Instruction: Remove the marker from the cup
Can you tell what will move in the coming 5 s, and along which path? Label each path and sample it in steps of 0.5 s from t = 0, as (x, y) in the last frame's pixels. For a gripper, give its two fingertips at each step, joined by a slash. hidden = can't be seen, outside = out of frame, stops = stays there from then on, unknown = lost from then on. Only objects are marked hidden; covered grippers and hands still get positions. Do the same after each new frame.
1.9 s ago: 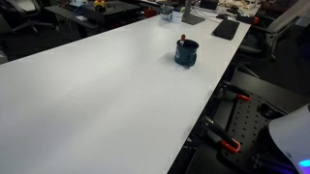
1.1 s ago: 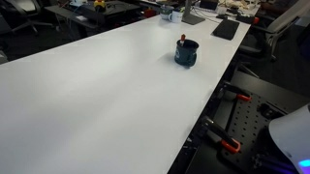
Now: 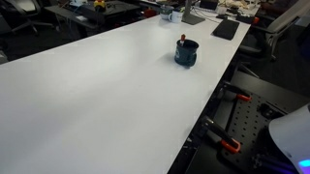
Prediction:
gripper: outside (166, 1)/(133, 4) (166, 2)/(133, 5) (172, 13)/(144, 17) (174, 10)/(147, 13) (174, 12)/(148, 14) (180, 19)/(156, 23) (184, 22)/(161, 25) (187, 24)/(165, 26) (187, 26)/(165, 28) (190, 32)/(169, 35)

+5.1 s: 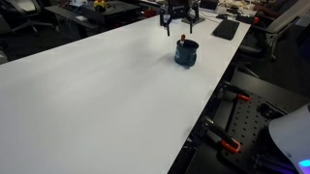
marker with orange cap: (182, 47) (182, 47) (182, 47) (182, 47) (182, 47) (182, 47) (182, 47) (182, 47) (181, 46) (178, 43) (174, 41)
dark teal mug: (186, 53) (186, 53) (186, 53) (186, 53) (186, 53) (186, 53) (186, 53) (188, 53) (185, 52) (177, 49) (170, 46)
gripper: (190, 33)/(170, 35) (190, 33)/(170, 35) (190, 35)/(170, 37) (190, 36)/(171, 38) (191, 37)/(172, 39) (192, 38)/(173, 41) (192, 39)/(173, 42) (186, 43)/(178, 44) (185, 43)/(179, 44) (183, 39)/(178, 40) (179, 28)/(173, 28)

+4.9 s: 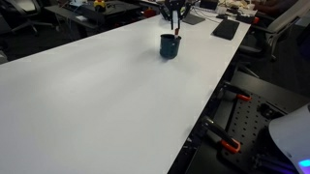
marker with orange cap: (174, 41) (171, 42) (169, 42) (168, 42) (169, 42) (171, 40) (169, 42) stops
gripper: (179, 28)/(173, 29) (178, 30)/(172, 30) (184, 29)/(169, 31) (186, 28)/(167, 32) (186, 30)/(168, 33) (183, 37)/(173, 39) (180, 38)/(174, 39) (175, 29)/(159, 31) (174, 27)/(156, 28) (177, 27)/(160, 29) (177, 32)/(163, 33)

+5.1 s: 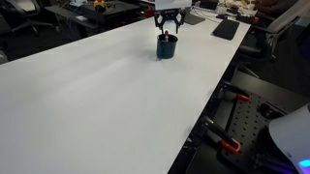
marker with orange cap: (167, 42) (167, 42) (167, 42) (167, 42) (167, 42) (167, 42) (168, 42) (169, 41) (170, 33) (171, 21) (173, 10)
gripper: (177, 32)/(164, 33) (176, 32)/(163, 33) (178, 30)/(162, 32) (175, 32)/(163, 33) (174, 32)/(163, 33) (174, 32)/(164, 33) (171, 33)/(167, 33) (171, 33)/(168, 33) (172, 22)/(168, 23) (172, 2)/(168, 2) outside

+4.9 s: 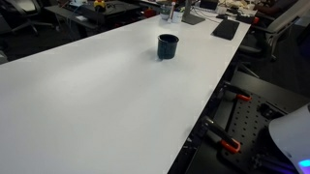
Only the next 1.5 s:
marker with orange cap: (172, 10) (178, 16) (179, 31) (177, 40)
gripper: outside (184, 5)/(181, 5) (184, 23)/(180, 23) (181, 33)/(178, 33)

